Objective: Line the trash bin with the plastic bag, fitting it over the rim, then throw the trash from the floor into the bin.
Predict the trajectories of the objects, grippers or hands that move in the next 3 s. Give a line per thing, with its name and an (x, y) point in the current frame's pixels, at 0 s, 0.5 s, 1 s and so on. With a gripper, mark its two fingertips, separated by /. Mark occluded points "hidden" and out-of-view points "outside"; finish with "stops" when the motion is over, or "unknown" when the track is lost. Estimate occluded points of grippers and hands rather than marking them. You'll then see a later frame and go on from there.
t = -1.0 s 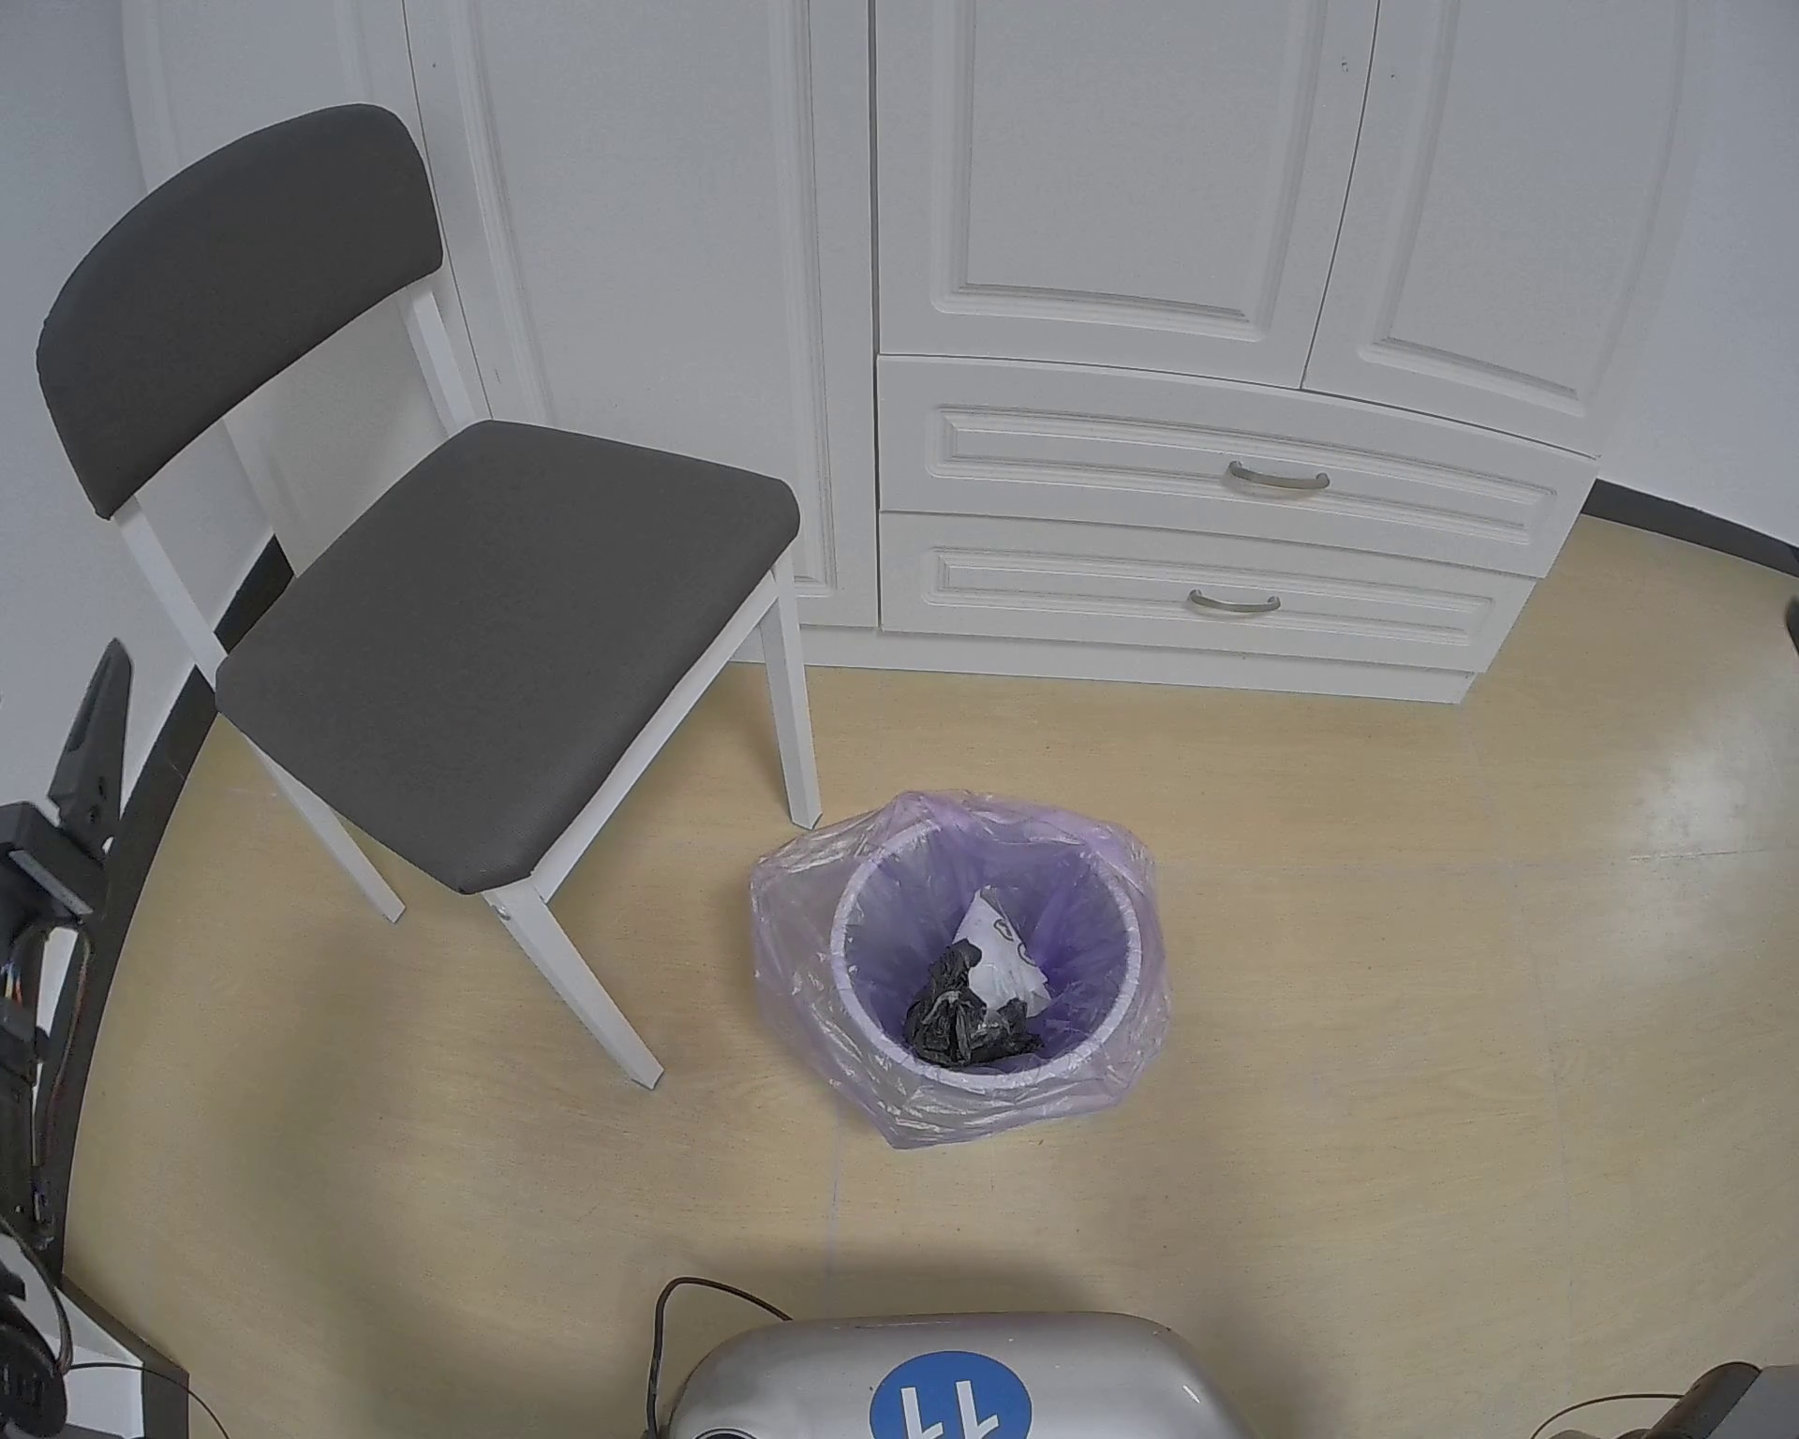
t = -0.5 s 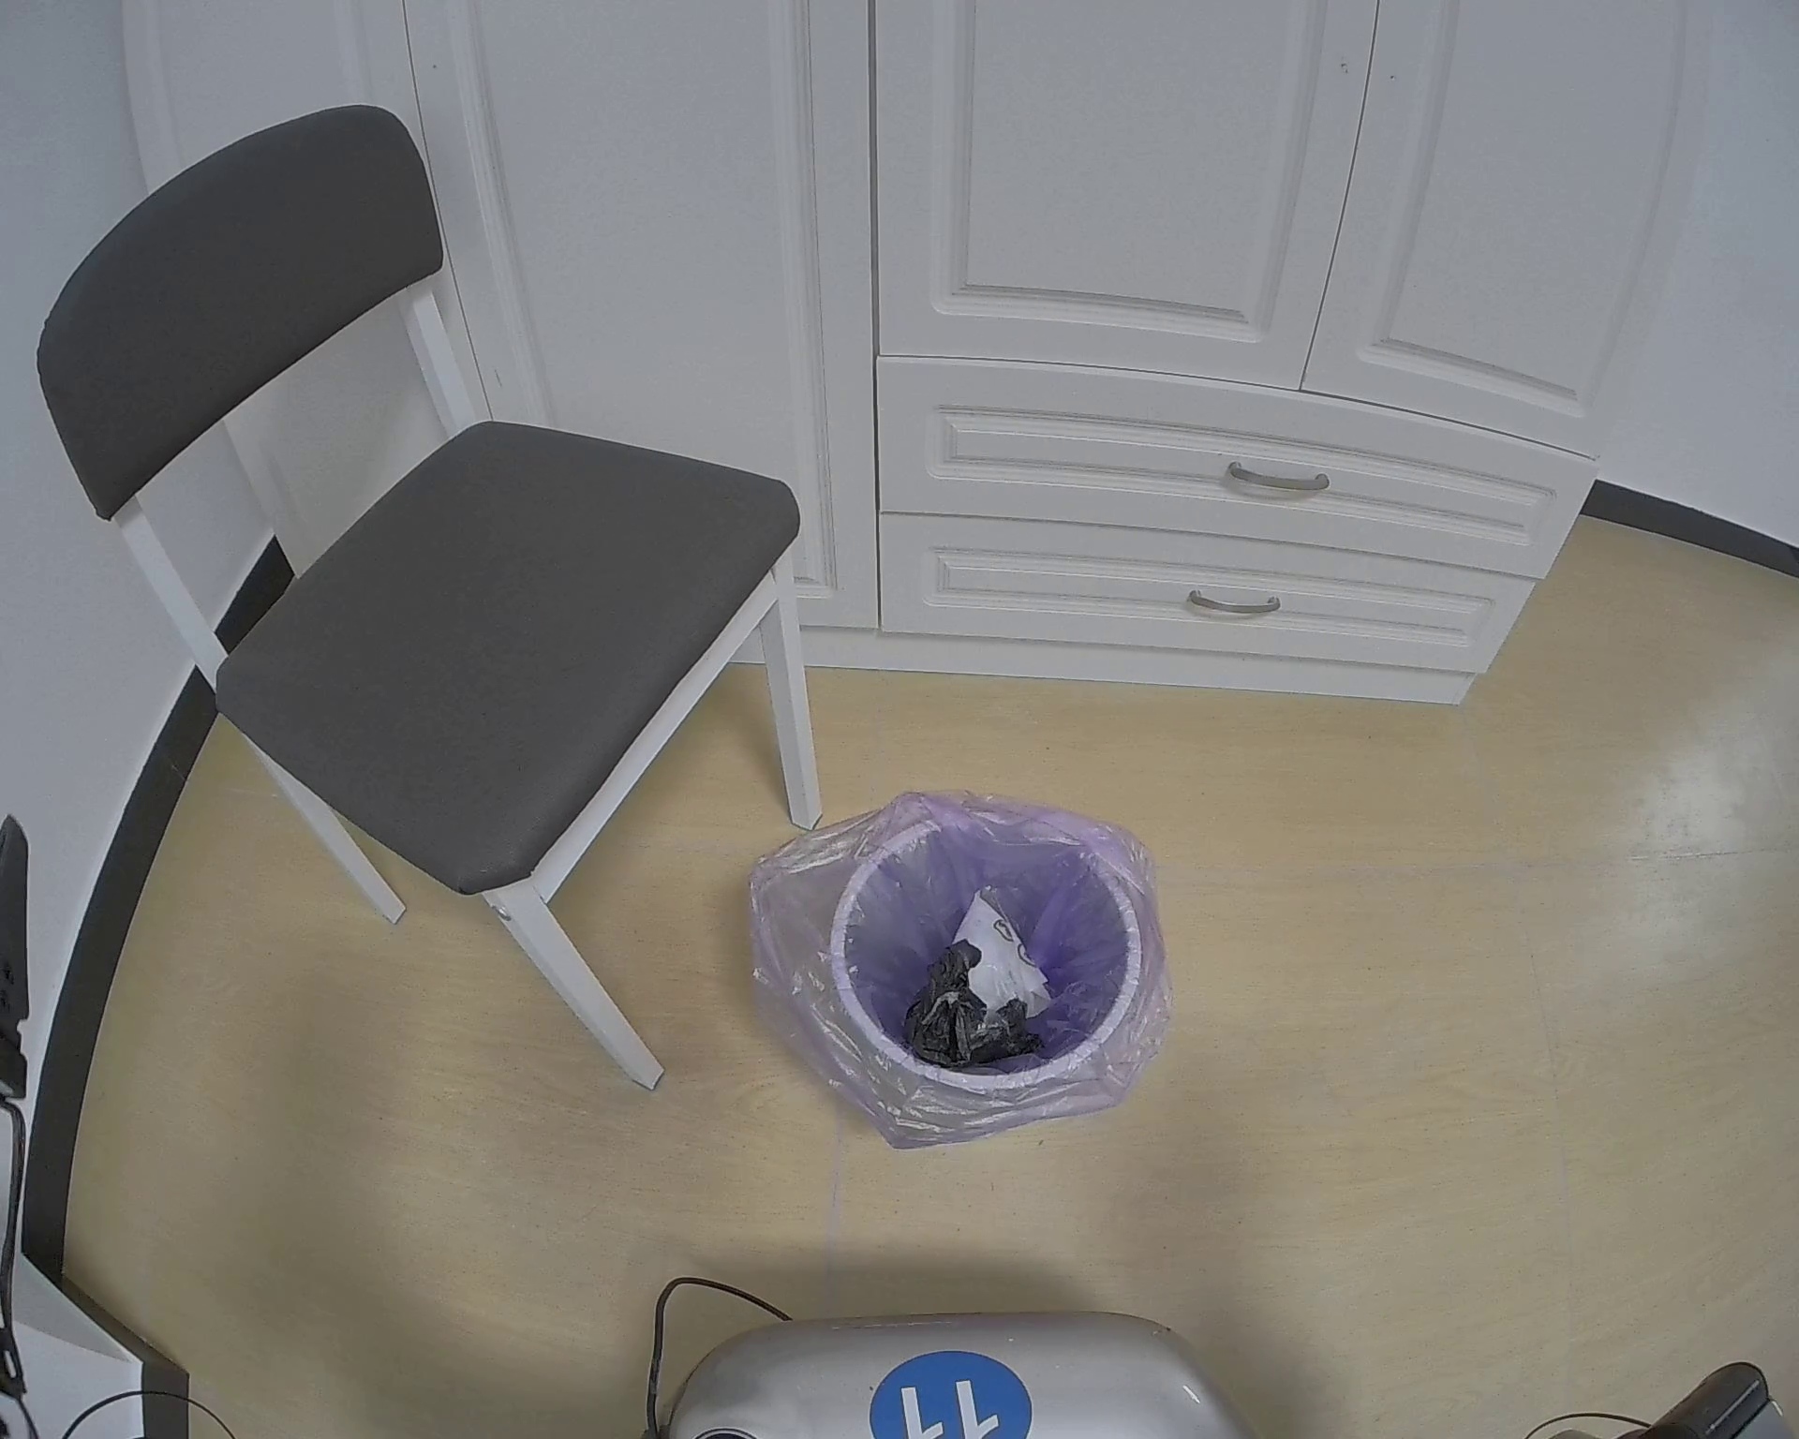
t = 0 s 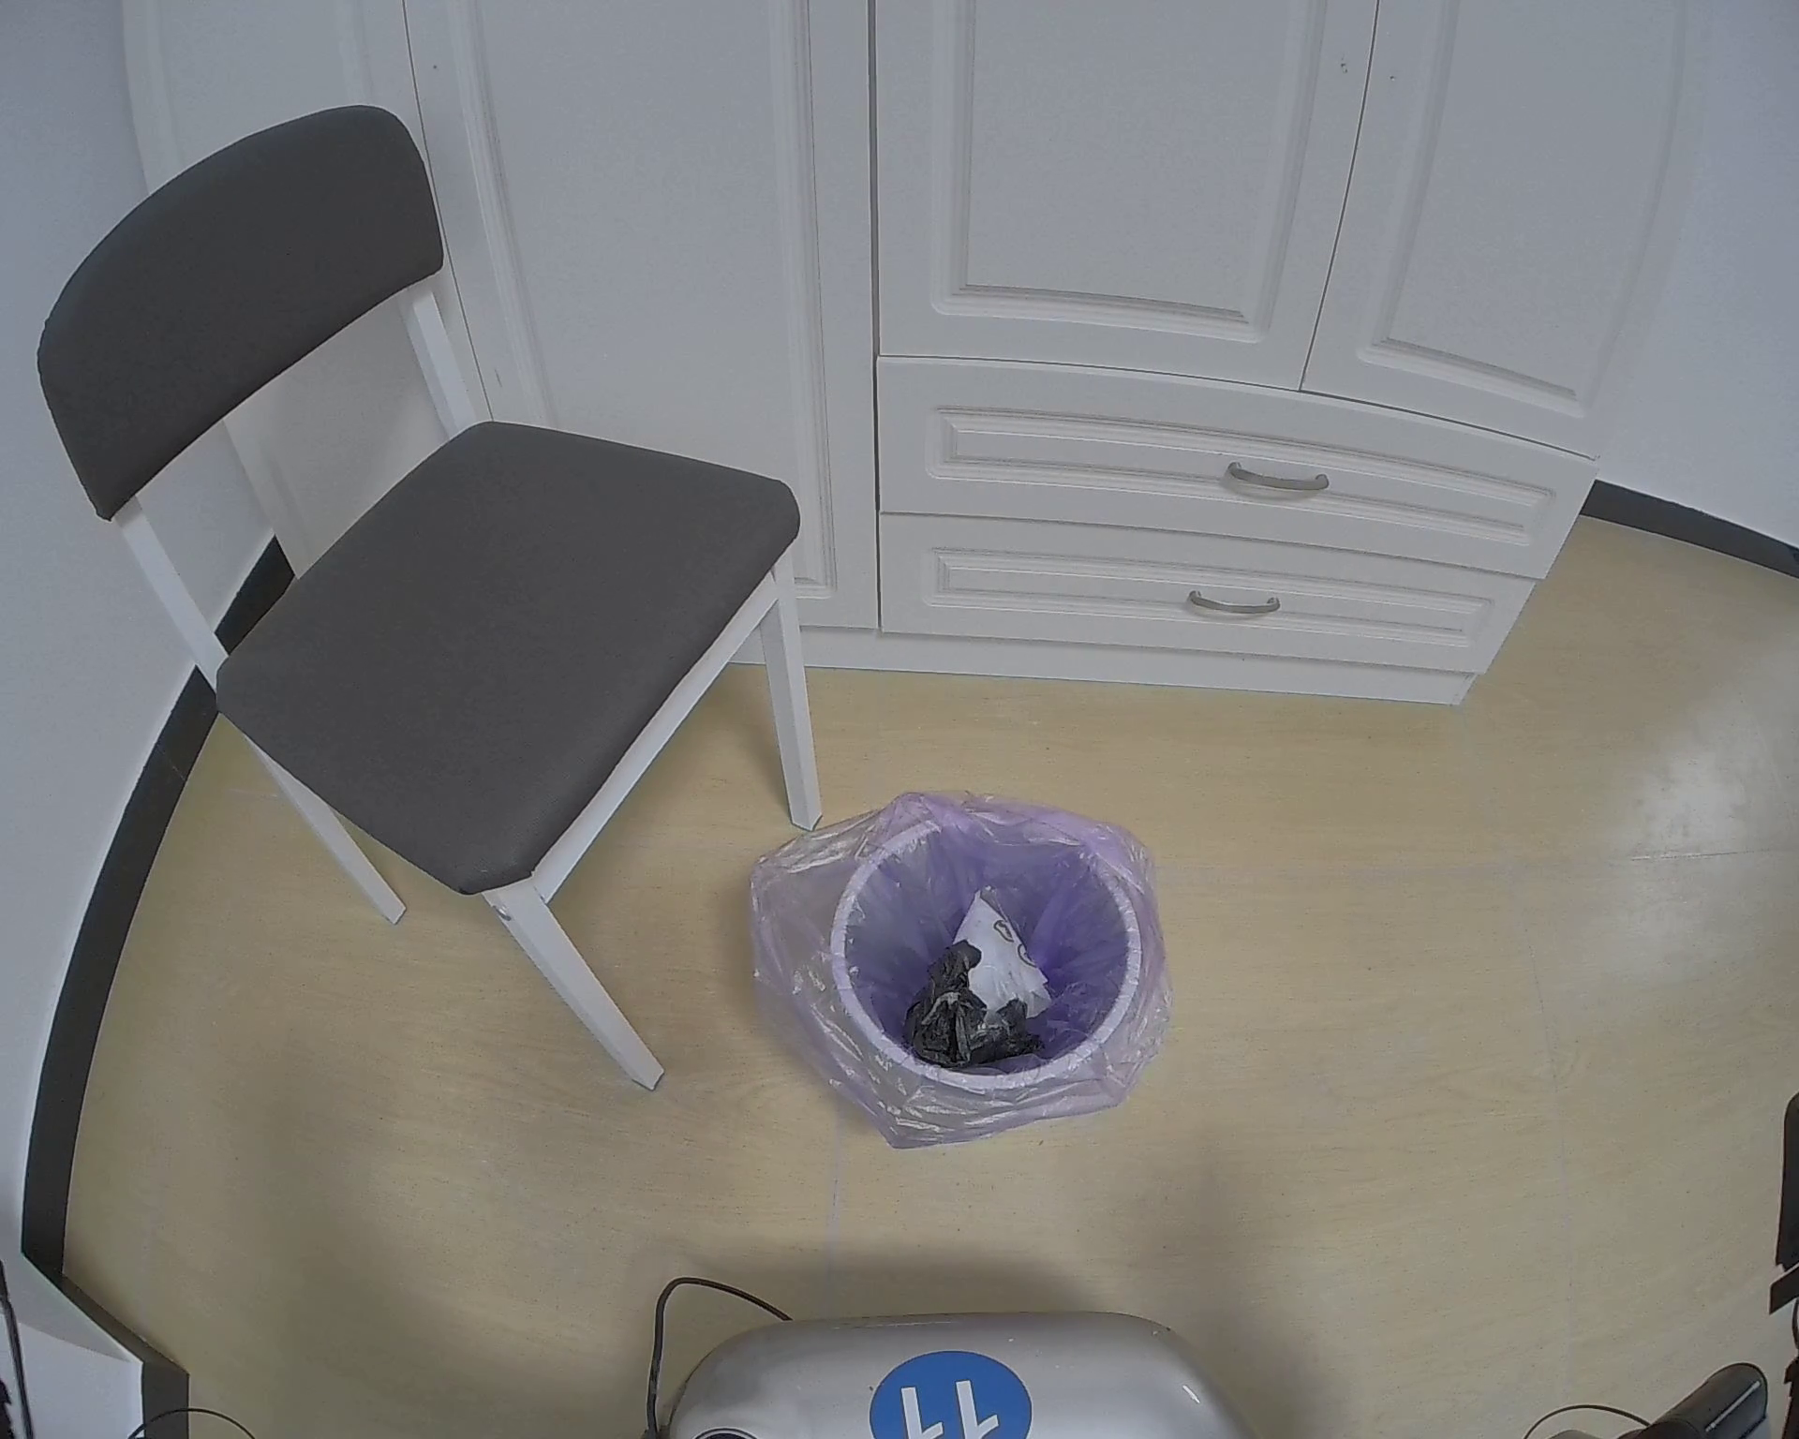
robot's left gripper: outside (17, 1195)/(128, 1214) (45, 1199)/(162, 1237) (80, 1203)/(211, 1274) stops
robot's right gripper: (1797, 1098)/outside (1692, 1207)/(1782, 1150) (1686, 1213)/(1780, 1153) (1656, 1247)/(1755, 1175) stops

